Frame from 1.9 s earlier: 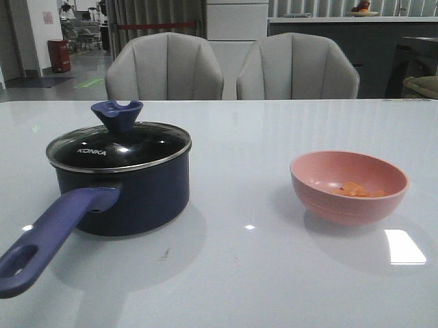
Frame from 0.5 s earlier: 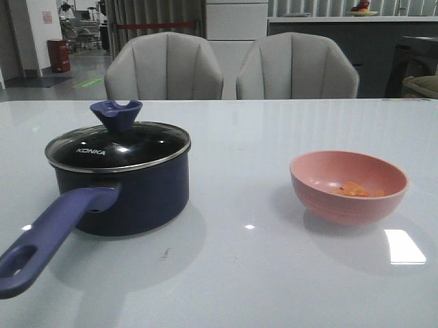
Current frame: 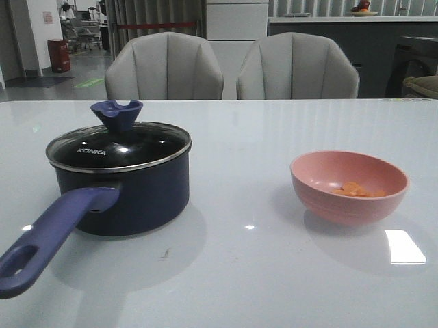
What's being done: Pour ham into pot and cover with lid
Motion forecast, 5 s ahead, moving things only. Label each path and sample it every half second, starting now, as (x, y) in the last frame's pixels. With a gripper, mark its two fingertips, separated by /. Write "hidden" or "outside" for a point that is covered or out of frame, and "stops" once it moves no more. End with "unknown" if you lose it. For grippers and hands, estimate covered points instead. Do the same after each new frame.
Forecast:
glass lid with blue knob: (118, 141) (118, 141) (118, 141) (118, 141) (118, 141) (118, 141) (118, 141) (116, 132) (108, 106) (51, 68) (9, 125)
robot's left gripper: outside outside outside (64, 95)/(113, 92) (135, 121)/(184, 124) (136, 148)/(186, 153) (138, 159)/(187, 164) (146, 174)/(183, 178) (155, 149)/(191, 151) (58, 98)/(97, 98) outside

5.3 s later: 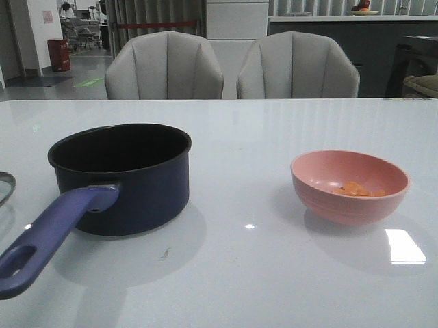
glass lid with blue knob: (4, 189) (5, 194) (6, 200) stops
robot's left gripper: outside outside/(2, 261) outside/(6, 222) outside outside outside outside outside stops
robot's right gripper: outside outside outside outside outside outside outside outside outside outside (385, 121)/(426, 128)

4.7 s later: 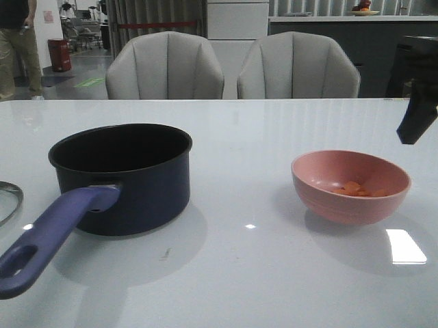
pink bowl: (350, 187) (350, 187) (348, 181) (253, 111) (147, 30) (132, 46) (99, 86) (101, 86) (119, 61) (179, 35) (284, 85)
orange ham slices: (357, 192) (357, 192) (355, 186) (262, 118) (148, 52) (138, 78) (124, 137) hidden hidden hidden hidden
robot's right gripper: (409, 95)/outside (375, 140)/(413, 147) (377, 153)/(392, 155) (302, 63)/(314, 64) outside outside outside outside outside outside (329, 33)/(341, 34)

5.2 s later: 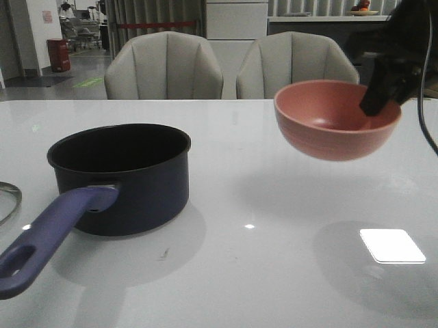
pink bowl: (337, 119) (331, 188) stops
robot's left gripper: outside outside outside outside outside outside outside outside outside outside/(1, 234) outside/(4, 250)
robot's right gripper: (358, 72)/(371, 74) (347, 148)/(364, 150) (359, 76)/(388, 78) outside outside outside outside stops

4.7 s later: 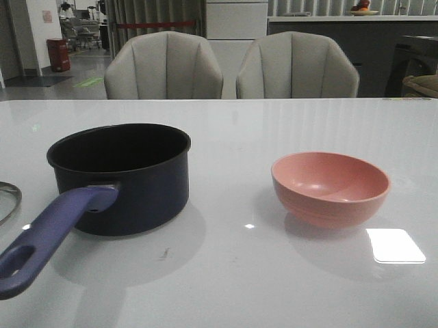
glass lid with blue knob: (7, 203) (7, 203) (9, 202) (9, 160) (33, 99) (112, 93) (114, 114) (115, 127) (116, 133) (116, 138) (115, 139)
robot's left gripper: outside/(2, 239) outside/(7, 256) outside/(2, 254) outside/(5, 226) (17, 120)/(55, 119) (144, 126)/(175, 129) (144, 151)/(175, 155) (149, 161)/(180, 165) (148, 170)/(179, 175) (145, 172)/(180, 177) (137, 174)/(180, 181)

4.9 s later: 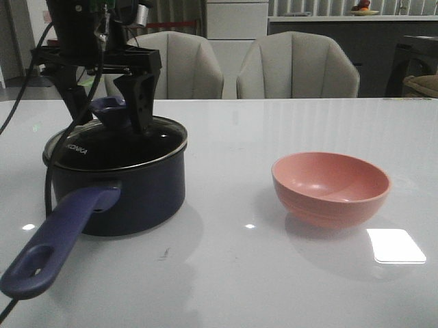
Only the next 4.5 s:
robot's left gripper: (137, 177)/(180, 184) (111, 111)/(159, 115) outside/(54, 52) outside outside outside outside outside stops

